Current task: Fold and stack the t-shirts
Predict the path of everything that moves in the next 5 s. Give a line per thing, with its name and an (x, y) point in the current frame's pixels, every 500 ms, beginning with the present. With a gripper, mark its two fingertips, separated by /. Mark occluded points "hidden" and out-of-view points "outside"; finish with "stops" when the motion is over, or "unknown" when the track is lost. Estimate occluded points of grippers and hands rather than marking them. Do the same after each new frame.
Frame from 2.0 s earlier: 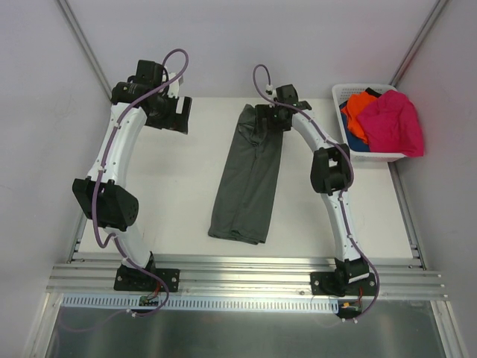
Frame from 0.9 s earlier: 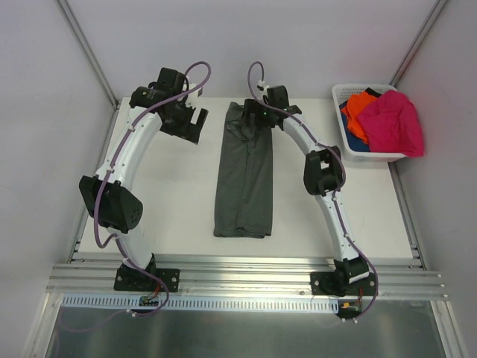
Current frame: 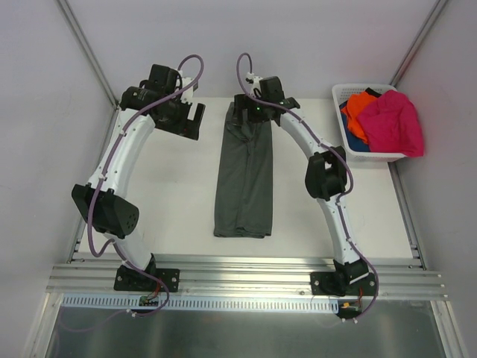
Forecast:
robot's left gripper: (173, 130)/(198, 138) (169, 133)/(194, 141) (168, 134)/(193, 142) (165, 133)/(190, 141) (164, 133)/(189, 140) (166, 133)/(191, 141) (165, 133)/(190, 141) (165, 132)/(190, 140) (167, 133)/(192, 141) (174, 145)/(194, 148) (189, 194)/(205, 191)
robot's right gripper: (232, 123)/(250, 120) (230, 132)/(248, 131) (216, 140)/(233, 138) (219, 142)/(237, 141) (237, 124)/(255, 123) (240, 128)/(258, 127) (249, 130)/(266, 132) (252, 129)/(270, 131) (252, 123)/(269, 123) (258, 145)/(278, 145) (271, 219)/(291, 220)

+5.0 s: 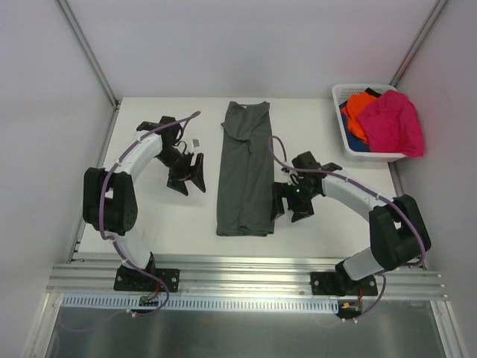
robot's left gripper: (189, 194)/(205, 191) (196, 213)/(211, 206) (203, 221)/(216, 212) (206, 227)/(219, 223) (209, 223)/(221, 221) (212, 222)/(222, 220) (215, 223)/(223, 222) (217, 226)/(223, 225) (218, 227)/(221, 227) (219, 227)/(219, 227) (220, 216)/(221, 216)
robot's right gripper: (271, 219)/(291, 220) (265, 220)/(284, 223) (256, 220)/(275, 224) (263, 229)/(283, 230) (260, 225)/(279, 227) (253, 227)/(269, 227) (254, 228)/(268, 228) (258, 231)/(268, 231) (264, 234)/(264, 234) (267, 233)/(267, 233) (267, 216)/(267, 216)

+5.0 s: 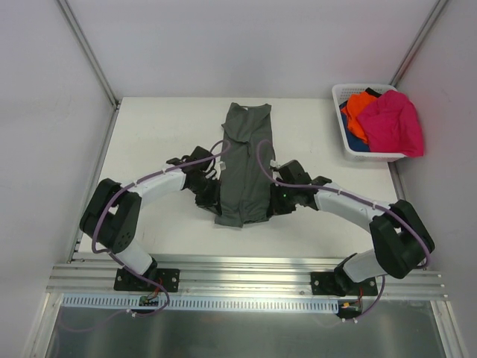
dark grey t-shirt: (246, 166) (247, 157) (249, 149) (248, 147) (247, 145) (247, 145) (247, 145) (247, 145) (247, 145) (246, 144) (244, 141)
robot's left gripper: (221, 213)/(221, 213) (223, 197)/(224, 198) (227, 175)/(227, 176) (224, 162)/(225, 162) (223, 154)/(224, 154) (222, 154)/(224, 154) (209, 151)/(232, 154) (198, 149)/(222, 151) (187, 147)/(211, 146) (185, 148)/(209, 146) (183, 151)/(208, 149)
robot's right gripper: (267, 215)/(267, 215) (271, 195)/(271, 195) (274, 178)/(274, 178) (272, 159)/(272, 159) (269, 152)/(269, 152) (268, 151)/(268, 151) (264, 151)/(277, 150) (245, 163)/(257, 162) (238, 168)/(249, 167) (234, 161)/(246, 160) (239, 139)/(250, 138)

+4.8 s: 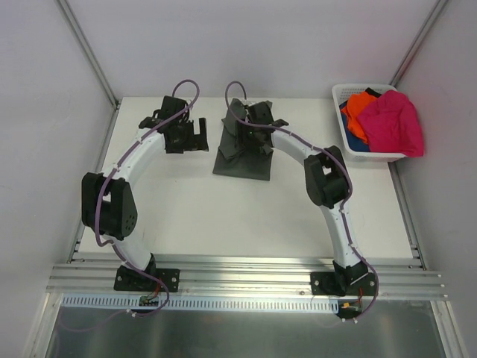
robot's left gripper: (183, 151)/(208, 149) (183, 153)/(207, 151) (183, 155)/(207, 153) (179, 152)/(204, 148) (178, 152)/(202, 148) (176, 155)/(200, 151) (176, 155)/(200, 151) (176, 155)/(200, 151) (171, 153)/(195, 148) stops
robot's right gripper: (236, 146)/(248, 145) (241, 128)/(253, 127) (234, 144)/(246, 144) (223, 155)/(235, 154) (222, 156)/(233, 155) (221, 135)/(233, 134) (223, 138)/(235, 137) (214, 156)/(226, 154) (215, 156)/(227, 155) (222, 133)/(235, 131) (223, 128)/(237, 126)

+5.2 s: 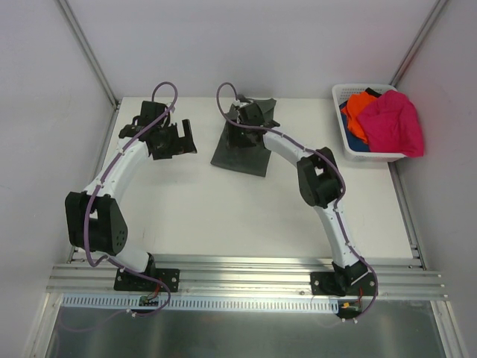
dark grey t-shirt: (245, 137) (243, 146) (247, 155) stops
robot's right gripper: (227, 146)/(240, 145) (223, 165)/(236, 164) (228, 179)/(241, 179) (227, 169)/(244, 166) (226, 158)/(244, 155) (221, 165)/(238, 161) (217, 163)/(233, 159) (219, 151)/(236, 147) (207, 170)/(224, 164) (215, 164)/(232, 160) (214, 160)/(231, 155)

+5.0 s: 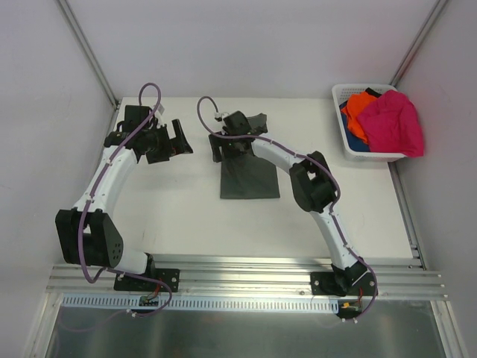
robot's left gripper: (169, 158)/(192, 150) (172, 162)/(194, 154) (184, 189)/(200, 179) (203, 190)/(217, 182) (216, 192)/(227, 186) (218, 196)/(227, 191) (219, 198)/(228, 193) (221, 197)/(227, 194) (224, 196)/(225, 195) (224, 198)/(224, 198) (224, 192)/(225, 191)
robot's right gripper: (215, 160)/(231, 154) (233, 144)/(254, 138) (268, 179)/(281, 181) (272, 186)/(284, 191) (276, 185)/(286, 190) (275, 188)/(283, 192) (275, 195)/(280, 198) (275, 196)/(278, 197) (275, 196)/(277, 197) stops

